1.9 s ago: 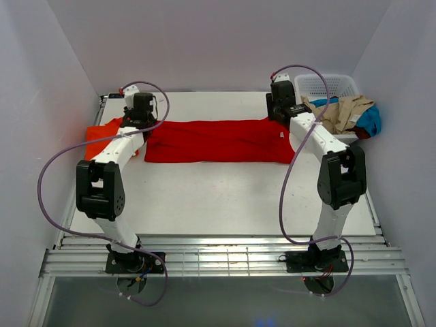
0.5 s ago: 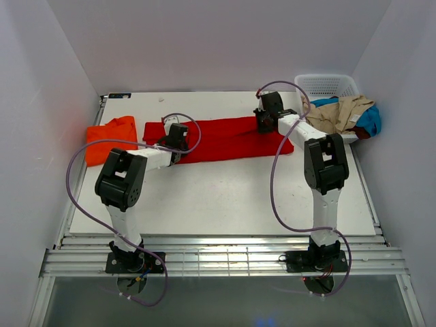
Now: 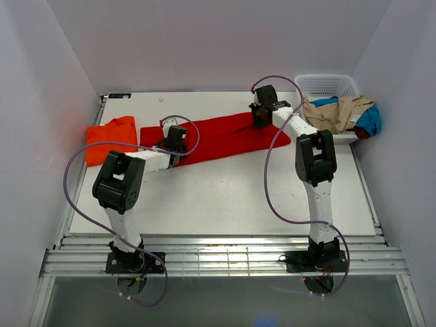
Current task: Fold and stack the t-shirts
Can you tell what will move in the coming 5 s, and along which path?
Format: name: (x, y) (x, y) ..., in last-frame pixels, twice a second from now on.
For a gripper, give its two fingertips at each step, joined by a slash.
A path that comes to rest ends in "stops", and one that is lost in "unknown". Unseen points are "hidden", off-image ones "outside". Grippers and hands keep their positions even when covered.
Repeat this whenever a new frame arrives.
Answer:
robot's right gripper: (256, 125)/(258, 125) (255, 126)/(262, 125) (253, 125)/(259, 124) (252, 122)/(254, 121) (248, 115)/(249, 115) (243, 114)/(250, 111) (244, 117)/(246, 117) (232, 111)/(241, 108) (237, 115)/(247, 112) (242, 119)/(244, 118) (238, 118)/(239, 118)

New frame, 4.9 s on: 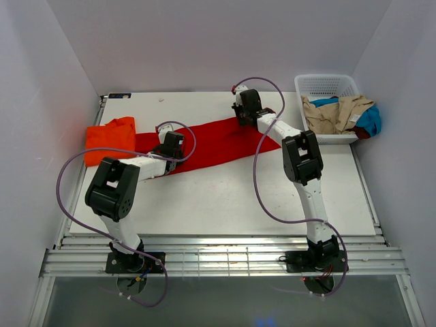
red t-shirt: (211, 142) (209, 143) (208, 144) (207, 145) (207, 148) (207, 149) (207, 149) (208, 147) (210, 157) (212, 166) (213, 164)
robot's left gripper: (178, 160)/(178, 160) (178, 160)/(178, 160) (178, 161)/(178, 161) (178, 161)/(178, 161) (175, 165)/(175, 165) (165, 168)/(165, 168) (162, 172)/(162, 172) (171, 177)/(171, 177) (189, 204)/(189, 204) (226, 218)/(226, 218) (247, 195)/(247, 195)
robot's right gripper: (239, 119)/(241, 119) (230, 115)/(232, 114) (223, 116)/(225, 116) (217, 119)/(227, 117) (235, 111)/(249, 107) (257, 147)/(258, 147) (257, 151)/(257, 151) (258, 144)/(259, 144) (255, 138)/(255, 138) (249, 134)/(249, 134) (241, 119)/(242, 119)

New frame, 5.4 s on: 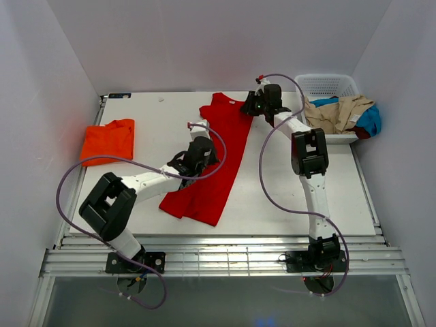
red t-shirt: (213, 161) (213, 161) (213, 161) (214, 159) (215, 155) stops
robot's left gripper: (217, 151)/(217, 151) (211, 141)/(211, 141) (229, 138)/(229, 138) (237, 150)/(237, 150) (237, 142)/(237, 142) (234, 138)/(234, 138) (237, 136)/(247, 135) (208, 152)/(208, 152) (197, 190)/(199, 189) (190, 203)/(192, 203) (196, 207)/(197, 207)
robot's right gripper: (240, 108)/(243, 108) (257, 93)/(264, 92) (265, 162)/(265, 162) (271, 171)/(271, 171) (275, 178)/(275, 178) (272, 182)/(273, 181) (261, 184)/(264, 183) (234, 190)/(243, 186) (210, 187)/(219, 183) (207, 197)/(209, 196) (204, 196)/(204, 196)

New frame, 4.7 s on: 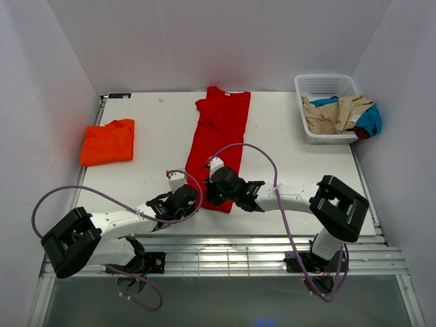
red t-shirt: (216, 151) (216, 152) (216, 152) (216, 152) (216, 152) (216, 152) (216, 152) (217, 154) (219, 168) (220, 165) (220, 155)
robot's left gripper: (192, 203)/(194, 203) (196, 209)/(197, 209) (193, 212)/(194, 212) (185, 190)/(199, 188) (174, 184)/(190, 181) (172, 195)/(187, 192) (174, 197)/(185, 195) (185, 199)/(185, 199) (194, 226)/(194, 226) (201, 206)/(201, 206) (205, 181)/(205, 181)
robot's right gripper: (206, 196)/(207, 196) (200, 198)/(201, 198) (190, 205)/(197, 200) (203, 183)/(216, 177) (222, 196)/(238, 192) (226, 205)/(241, 201) (225, 207)/(235, 204) (229, 211)/(230, 211) (241, 234)/(241, 234) (241, 208)/(242, 208) (246, 175)/(247, 175)

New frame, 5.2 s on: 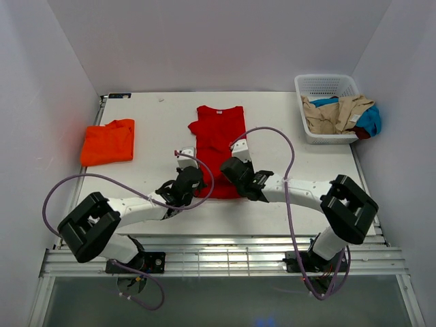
red t-shirt: (221, 153) (221, 149) (221, 146) (221, 146) (221, 146) (221, 148) (223, 157) (224, 170) (224, 172) stops
robot's left gripper: (202, 172)/(202, 172) (206, 160)/(206, 160) (201, 153)/(201, 153) (194, 119)/(210, 117) (216, 153)/(216, 153) (218, 169)/(218, 169) (221, 180)/(221, 180) (219, 194)/(219, 194) (204, 184)/(218, 185) (190, 210)/(203, 210) (199, 215)/(211, 214)
robot's right gripper: (244, 171)/(244, 171) (241, 157)/(241, 157) (244, 151)/(245, 150) (246, 134)/(259, 131) (233, 149)/(234, 149) (225, 155)/(225, 155) (223, 148)/(223, 148) (235, 148)/(246, 144) (245, 209)/(260, 204) (250, 212)/(263, 209) (251, 211)/(254, 210)

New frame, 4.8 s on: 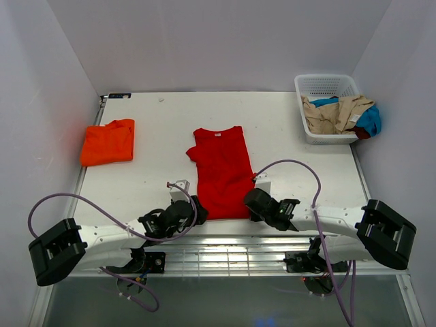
red t-shirt: (223, 174) (223, 174) (223, 186) (223, 177) (224, 171) (225, 168) (225, 164) (225, 157) (224, 149) (222, 145) (217, 146)
robot's left gripper: (195, 212)/(208, 212) (205, 219)/(205, 219) (203, 230)/(203, 230) (200, 203)/(200, 203) (198, 182)/(198, 182) (200, 164)/(200, 164) (203, 153)/(203, 153) (204, 143)/(204, 143) (198, 133)/(201, 133) (181, 112)/(196, 108) (192, 136)/(207, 135)
robot's right gripper: (251, 210)/(254, 210) (251, 211)/(253, 211) (249, 224)/(250, 224) (247, 206)/(249, 206) (251, 177)/(253, 177) (248, 159)/(250, 159) (248, 150)/(249, 150) (247, 139)/(248, 139) (238, 130)/(248, 128) (238, 114)/(260, 112) (229, 133)/(230, 133)

